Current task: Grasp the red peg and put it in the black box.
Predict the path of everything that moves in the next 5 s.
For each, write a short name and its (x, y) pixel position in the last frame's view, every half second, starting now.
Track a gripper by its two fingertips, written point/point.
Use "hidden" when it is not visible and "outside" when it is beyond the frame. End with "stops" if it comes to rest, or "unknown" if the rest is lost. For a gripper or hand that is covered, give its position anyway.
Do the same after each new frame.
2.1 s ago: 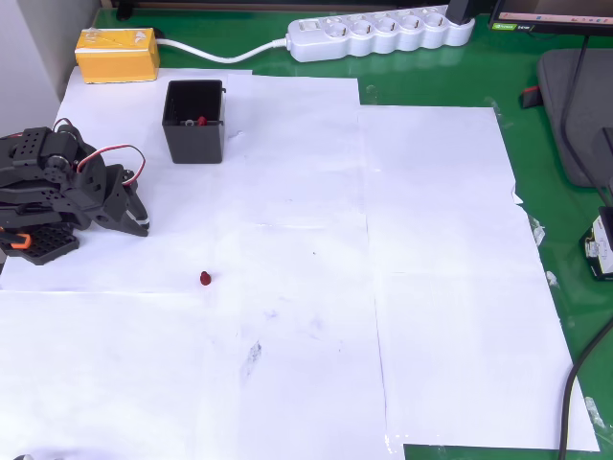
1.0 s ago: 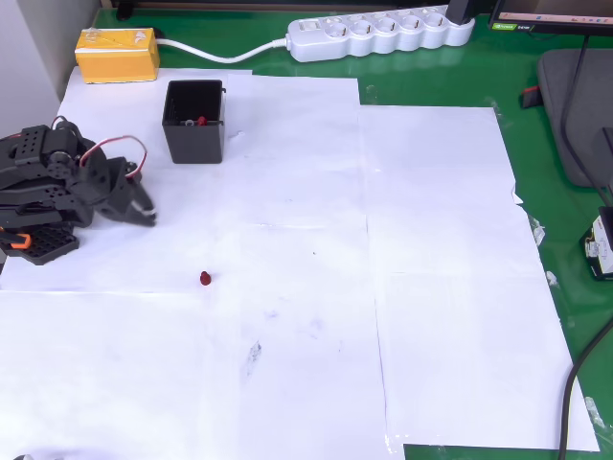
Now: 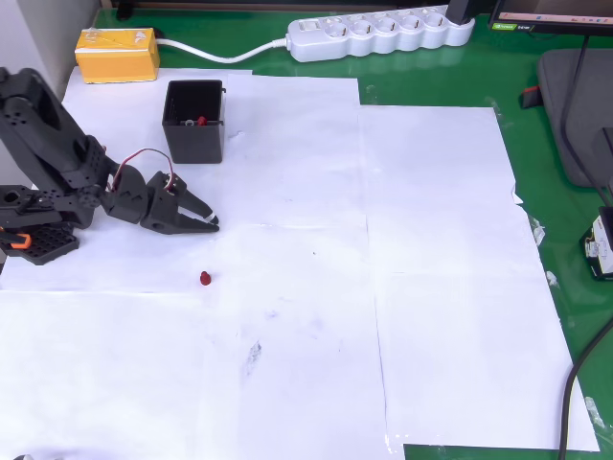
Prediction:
black robot gripper: (218, 229)/(217, 222) (214, 243)/(213, 236) (211, 250)/(211, 242) (210, 255)/(210, 247) (208, 261)/(208, 253) (204, 269)/(205, 261) (201, 275)/(203, 266) (199, 279)/(203, 268) (197, 283)/(203, 270) (194, 287)/(208, 261) (194, 287)/(213, 244)

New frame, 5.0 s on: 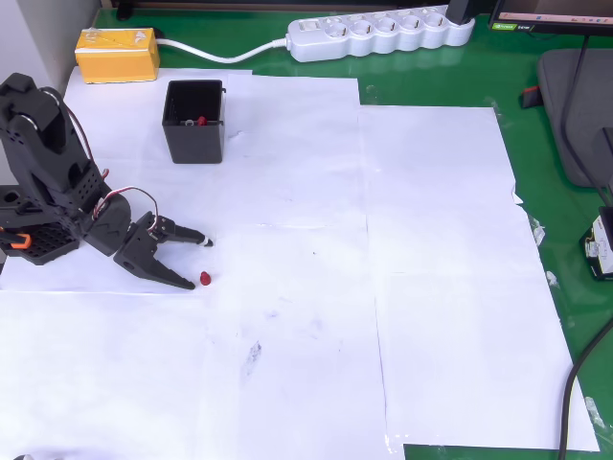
black robot gripper: (194, 287)/(213, 244) (197, 287)/(217, 241) (199, 287)/(219, 241) (200, 288)/(220, 243) (202, 291)/(221, 247) (204, 292)/(224, 243) (205, 290)/(224, 241) (207, 287)/(224, 239) (208, 285)/(224, 244) (209, 282)/(223, 251) (209, 282)/(222, 255)

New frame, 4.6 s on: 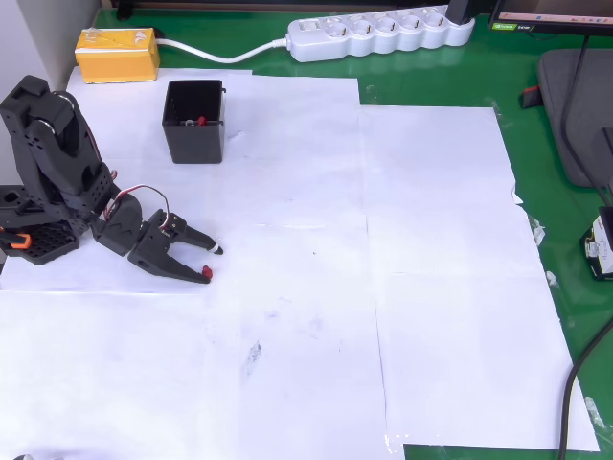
red peg: (207, 272) (207, 272) (207, 272) (206, 273) (208, 275) (214, 278) (220, 282) (220, 248) (213, 171) (203, 117) (201, 95)
black robot gripper: (210, 282)/(223, 253) (209, 282)/(221, 256) (209, 283)/(218, 260) (208, 283)/(215, 267) (210, 285)/(216, 272) (216, 289)/(221, 275) (221, 293)/(227, 278) (218, 259)/(225, 245) (209, 183)/(216, 168) (199, 129)/(205, 114) (197, 106)/(203, 92)

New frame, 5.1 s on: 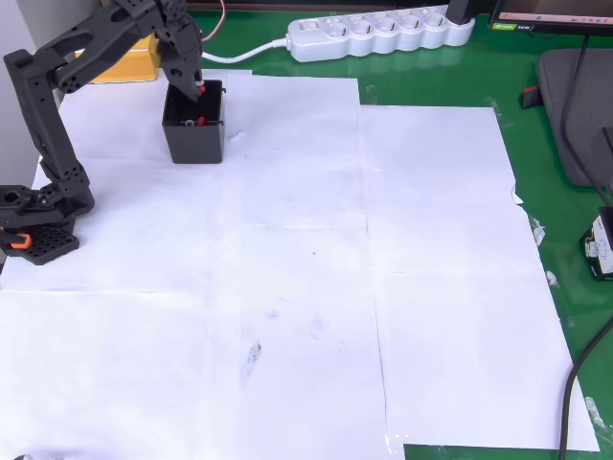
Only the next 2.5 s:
red peg: (201, 90) (208, 125) stops
black robot gripper: (196, 102)/(202, 87) (200, 102)/(208, 48) (190, 110)/(193, 98) (173, 154)/(176, 143) (157, 197)/(158, 188) (147, 223)/(147, 215)

